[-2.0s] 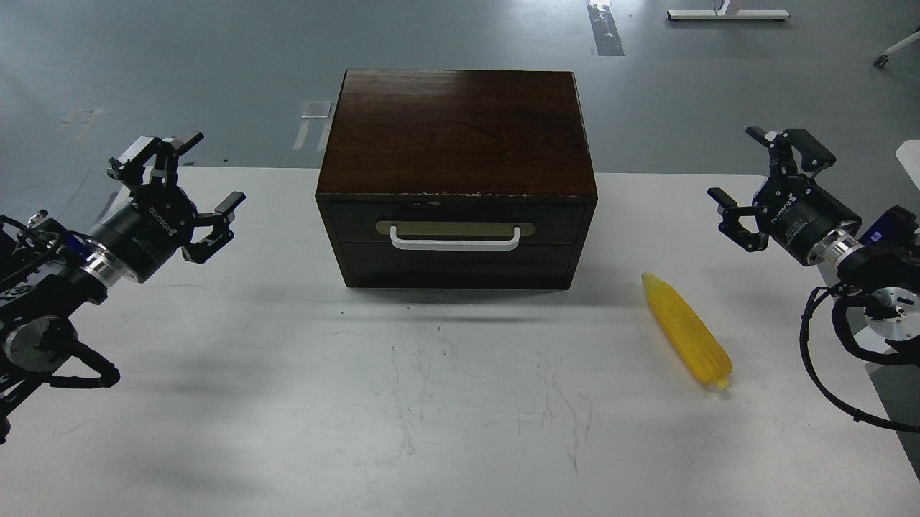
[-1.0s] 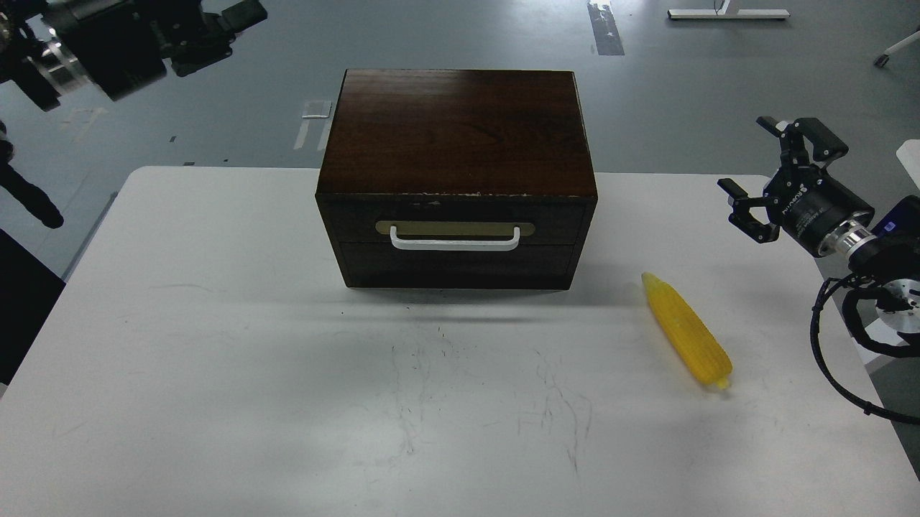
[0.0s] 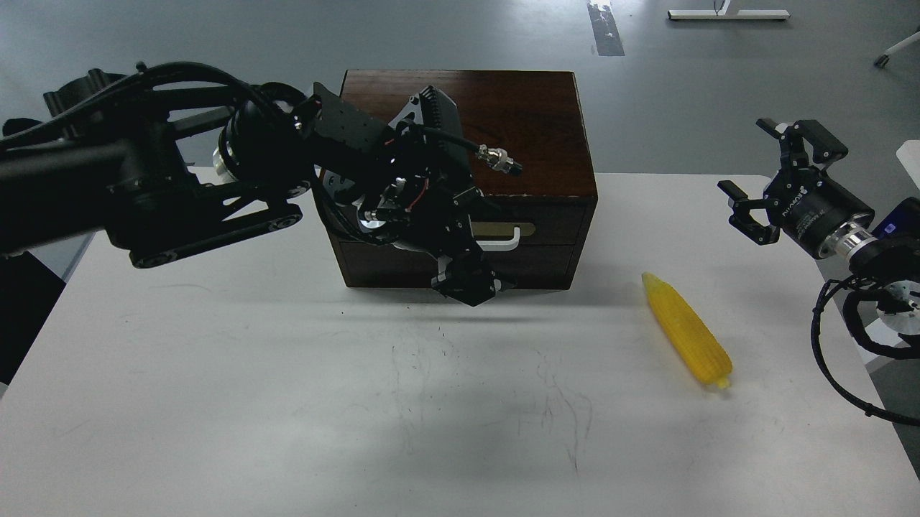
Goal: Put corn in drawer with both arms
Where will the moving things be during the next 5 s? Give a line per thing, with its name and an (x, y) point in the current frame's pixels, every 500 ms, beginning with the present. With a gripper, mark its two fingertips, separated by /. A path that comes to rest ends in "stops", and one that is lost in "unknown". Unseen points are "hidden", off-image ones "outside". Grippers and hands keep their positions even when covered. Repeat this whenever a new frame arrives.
wooden drawer with white handle: (456, 215) (456, 215) (456, 215) (456, 215) (458, 225) (460, 239) (463, 251) (463, 257) (464, 257) (459, 257) (457, 263)
robot's left gripper: (511, 286)/(499, 219) (485, 291)/(474, 228) (475, 296)/(464, 235) (469, 294)/(457, 235) (461, 313)/(450, 254) (479, 355)/(475, 290) (483, 387)/(484, 318) (480, 397)/(482, 327) (475, 391)/(478, 322) (476, 385)/(485, 315) (482, 376)/(493, 305)

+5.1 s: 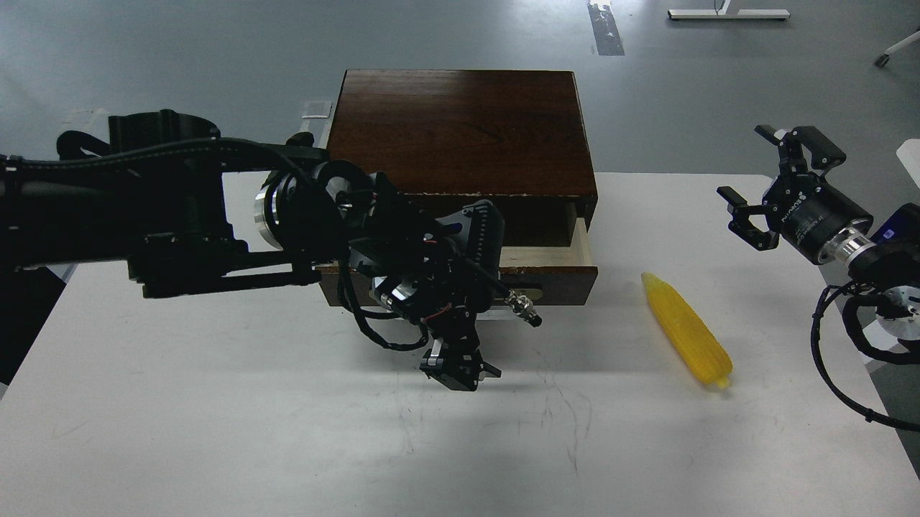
yellow corn cob: (689, 332) (689, 332) (689, 332) (689, 332) (689, 332) (689, 332) (689, 332) (693, 305) (646, 172) (503, 138) (433, 201)
robot's left gripper: (490, 371)/(500, 299) (558, 209)/(522, 171) outside/(274, 34) (173, 52)/(216, 116) (178, 55)/(222, 118) (192, 65)/(234, 127) (188, 64)/(230, 126) (185, 63)/(228, 125) (181, 55)/(226, 118) (182, 54)/(227, 116) (174, 51)/(220, 115)
robot's right gripper: (763, 130)/(726, 186) (769, 129)/(731, 185) (764, 133)/(728, 189) (748, 128)/(733, 185) (686, 210)/(725, 221) (681, 321)/(725, 312) (674, 339)/(702, 330) (690, 320)/(694, 319) (669, 148)/(674, 145) (494, 154)/(497, 148) (445, 215)/(446, 205)

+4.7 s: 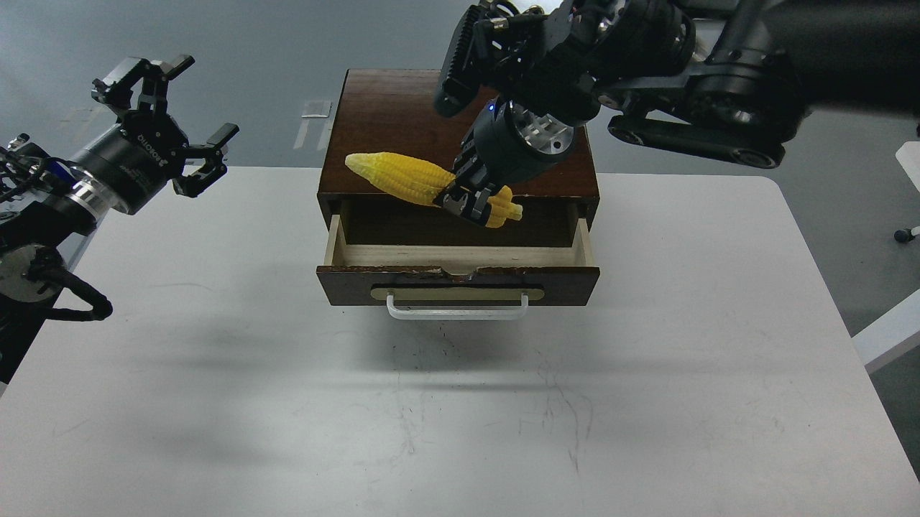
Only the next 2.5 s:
yellow corn cob: (433, 187) (433, 215) (429, 238) (429, 252) stops
robot's left gripper: (181, 53)/(226, 116) (170, 50)/(216, 114) (165, 50)/(211, 113) (166, 49)/(212, 113) (172, 52)/(217, 115) (200, 77)/(242, 137)
robot's right gripper: (450, 199)/(453, 191) (454, 228)/(455, 208) (460, 248)/(463, 195) (434, 210)/(448, 145) outside/(576, 8) (727, 52)/(691, 114)

